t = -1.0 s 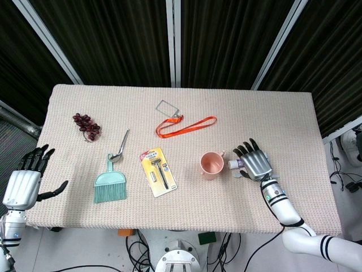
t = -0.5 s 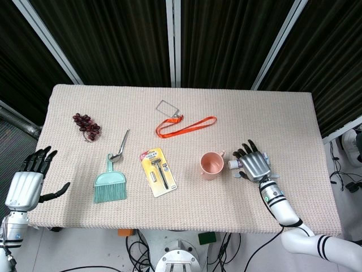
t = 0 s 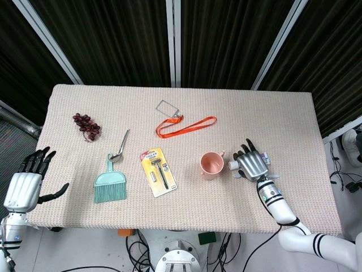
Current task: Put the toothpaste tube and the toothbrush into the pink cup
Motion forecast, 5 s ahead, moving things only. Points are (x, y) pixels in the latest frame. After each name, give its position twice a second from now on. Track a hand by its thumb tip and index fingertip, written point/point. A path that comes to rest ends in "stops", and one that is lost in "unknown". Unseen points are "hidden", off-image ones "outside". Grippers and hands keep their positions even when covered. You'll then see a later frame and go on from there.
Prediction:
purple toothpaste tube with white cap: (249, 162) (248, 160) (245, 152) (221, 149) (208, 155) (208, 159) (206, 161) stops
left robot hand: (68, 184)/(55, 151) (66, 184)/(53, 152) (64, 184)/(51, 152) (63, 185)/(50, 153) (64, 186)/(50, 154) (65, 187)/(51, 155) (64, 188)/(51, 155) stops
right robot hand: (239, 171)/(234, 156) (238, 167)/(236, 153) (236, 156)/(238, 143) (215, 152)/(221, 140) (206, 158)/(211, 147) (206, 163)/(209, 152) (204, 165)/(207, 153) (203, 166)/(207, 152) (207, 166)/(211, 144) (224, 166)/(226, 143) (244, 173)/(244, 153)

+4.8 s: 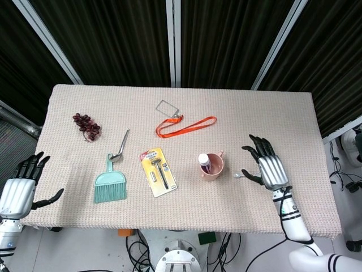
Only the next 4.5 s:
pale gray toothbrush: (257, 176) (257, 176) (257, 176) (257, 176) (257, 176) (260, 173) (259, 160) (229, 152) (215, 152) (212, 162)
right robot hand: (243, 170)/(242, 147) (247, 178)/(247, 162) (251, 181)/(252, 171) (253, 179)/(254, 172) (253, 178)/(255, 173) (257, 174)/(260, 169) (255, 161)/(259, 156) (228, 154)/(231, 149) (214, 155)/(216, 149) (209, 164)/(213, 155)

